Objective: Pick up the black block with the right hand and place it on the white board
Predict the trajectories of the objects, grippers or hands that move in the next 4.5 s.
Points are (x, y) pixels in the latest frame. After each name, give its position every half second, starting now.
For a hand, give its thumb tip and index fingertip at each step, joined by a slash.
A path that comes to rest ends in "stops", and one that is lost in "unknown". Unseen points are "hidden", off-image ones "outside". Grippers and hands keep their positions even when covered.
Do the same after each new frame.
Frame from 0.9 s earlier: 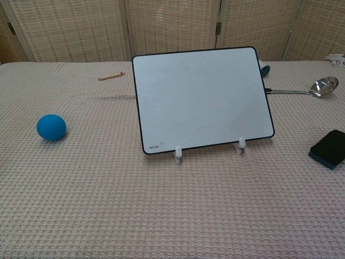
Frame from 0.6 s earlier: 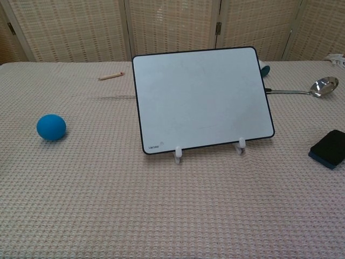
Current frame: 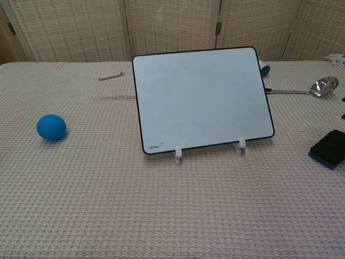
black eraser block: (332, 149) (332, 149) (332, 149) (328, 138) (300, 104) (244, 95) (225, 89) stops
right robot hand: (344, 148)/(342, 117) (344, 160)/(323, 131) (344, 163)/(316, 141) (339, 152)/(314, 130) (312, 118)/(286, 92) (252, 107)/(233, 83) (232, 100)/(216, 80) (229, 101)/(203, 65) (250, 101)/(222, 50) outside

